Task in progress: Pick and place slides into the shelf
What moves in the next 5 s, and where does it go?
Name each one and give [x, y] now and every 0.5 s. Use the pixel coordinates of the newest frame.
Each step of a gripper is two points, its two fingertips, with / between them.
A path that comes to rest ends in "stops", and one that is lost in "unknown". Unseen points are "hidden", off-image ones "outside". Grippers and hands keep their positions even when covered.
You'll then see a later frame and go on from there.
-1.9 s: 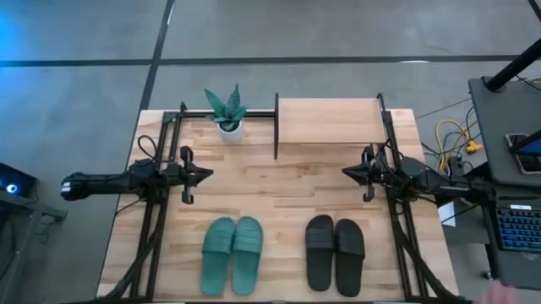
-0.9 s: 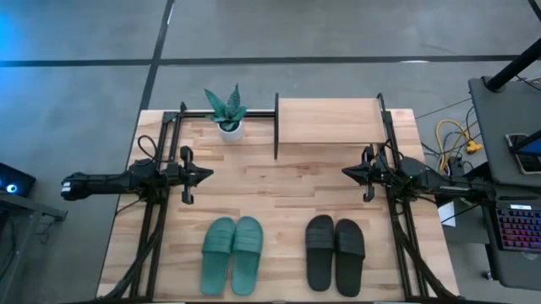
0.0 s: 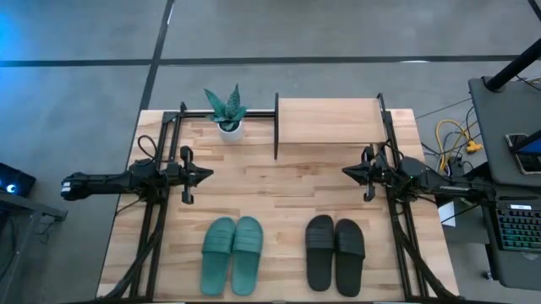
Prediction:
black slide sandal: [349, 257] [349, 257] [349, 257] [349, 257] [349, 257] [349, 257] [349, 257] [348, 250] [347, 244] [342, 224] [337, 203]
robot's left gripper: [213, 173]/[213, 173] [213, 173]/[213, 173] [213, 173]/[213, 173] [213, 173]/[213, 173] [213, 173]/[213, 173] [214, 173]/[214, 173] [214, 173]/[214, 173] [214, 173]/[214, 173] [214, 173]/[214, 173] [207, 163]/[207, 163] [164, 138]/[164, 138]
robot's right gripper: [342, 169]/[342, 169] [362, 157]/[362, 157] [381, 140]/[381, 140] [344, 175]/[346, 172] [370, 242]/[372, 237] [367, 266]/[370, 255] [357, 259]/[361, 245] [348, 248]/[351, 236] [347, 229]/[349, 223] [352, 214]/[352, 214] [344, 187]/[344, 187]

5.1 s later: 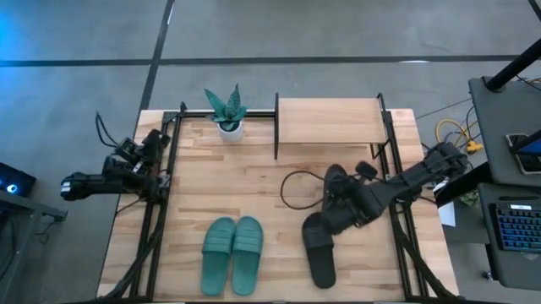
black slide sandal: [336, 199] [346, 152] [349, 122] [348, 115] stops
robot's left gripper: [160, 134]/[160, 134] [200, 142]/[200, 142] [237, 137]/[237, 137] [258, 135]/[258, 135] [257, 133]/[257, 133] [257, 134]/[257, 134] [272, 156]/[272, 156] [283, 205]/[283, 205] [308, 226]/[308, 226] [319, 241]/[321, 248] [317, 248]/[318, 255]
robot's right gripper: [341, 180]/[341, 180] [343, 132]/[343, 132] [348, 100]/[348, 100] [344, 101]/[344, 100] [344, 107]/[345, 103] [354, 117]/[358, 107] [365, 143]/[373, 135] [366, 165]/[373, 159] [377, 185]/[380, 176] [385, 200]/[386, 190] [391, 212]/[393, 201]

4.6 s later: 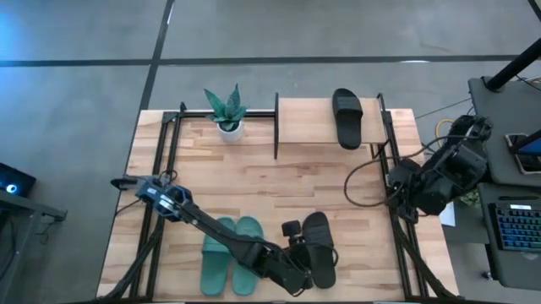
black slide sandal: [319, 249] [319, 249] [319, 249] [319, 249] [318, 249] [317, 245] [320, 238] [321, 236] [321, 229] [314, 189] [307, 133]
robot's left gripper: [319, 244]/[321, 251] [316, 248]/[317, 255] [312, 243]/[313, 249] [312, 242]/[313, 249] [313, 247]/[314, 253] [314, 232]/[316, 237] [319, 225]/[320, 230] [322, 219]/[323, 223] [324, 217]/[324, 217] [310, 169]/[310, 169] [296, 113]/[296, 113]
robot's right gripper: [386, 204]/[387, 193] [392, 212]/[394, 202] [390, 211]/[393, 201] [389, 210]/[392, 200] [389, 210]/[392, 201] [387, 209]/[391, 200] [387, 209]/[391, 200] [386, 208]/[391, 199] [384, 207]/[390, 198] [376, 198]/[380, 190] [366, 172]/[370, 164]

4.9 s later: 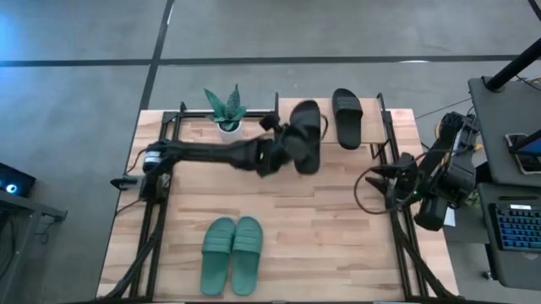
black slide sandal: [306, 137] [311, 120] [319, 115] stops
robot's left gripper: [297, 120]/[297, 120] [304, 102]/[304, 102] [313, 99]/[313, 99] [311, 98]/[314, 100] [319, 103]/[324, 110] [310, 103]/[315, 110] [311, 113]/[312, 113] [307, 127]/[307, 127] [307, 129]/[307, 129] [301, 118]/[301, 118] [296, 106]/[296, 106]
robot's right gripper: [366, 177]/[370, 169] [369, 155]/[374, 151] [379, 139]/[384, 136] [379, 139]/[384, 135] [379, 139]/[384, 135] [378, 142]/[383, 139] [375, 158]/[375, 157] [364, 168]/[364, 168] [357, 150]/[357, 150] [368, 127]/[368, 127] [365, 120]/[365, 120]

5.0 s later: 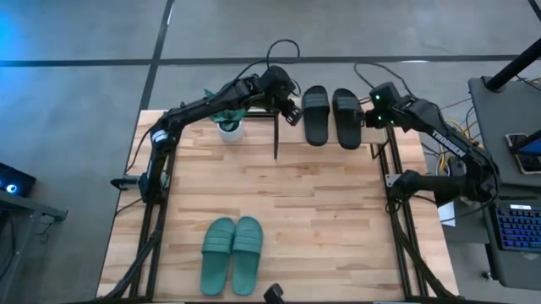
robot's left gripper: [296, 106]/[296, 106] [295, 104]/[295, 104] [293, 108]/[293, 108] [293, 116]/[293, 116] [295, 123]/[295, 123] [268, 142]/[268, 142] [258, 170]/[258, 170] [240, 227]/[240, 227] [220, 261]/[220, 261] [216, 254]/[217, 258] [214, 250]/[217, 261]
robot's right gripper: [365, 120]/[365, 120] [367, 117]/[370, 117] [360, 113]/[364, 113] [365, 113]/[369, 112] [355, 120]/[357, 120] [338, 139]/[340, 138] [330, 153]/[331, 152] [331, 170]/[333, 168] [331, 170]/[333, 168] [329, 174]/[330, 172] [324, 172]/[325, 171]

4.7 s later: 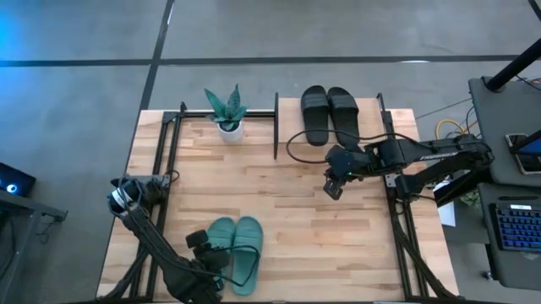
green slide sandal: [217, 256] [218, 255] [217, 254] [219, 233] [250, 196] [292, 181] [307, 179] stops
robot's left gripper: [215, 254]/[218, 262] [213, 245]/[216, 255] [218, 242]/[218, 244] [207, 219]/[207, 219] [253, 174]/[253, 174] [288, 168]/[288, 168] [310, 158]/[310, 158] [307, 159]/[308, 163] [308, 161]/[312, 171] [271, 185]/[269, 197] [249, 243]/[245, 256]
robot's right gripper: [325, 174]/[326, 172] [324, 172]/[325, 170] [324, 171]/[325, 169] [324, 165]/[326, 164] [337, 146]/[338, 145] [354, 145]/[356, 144] stops

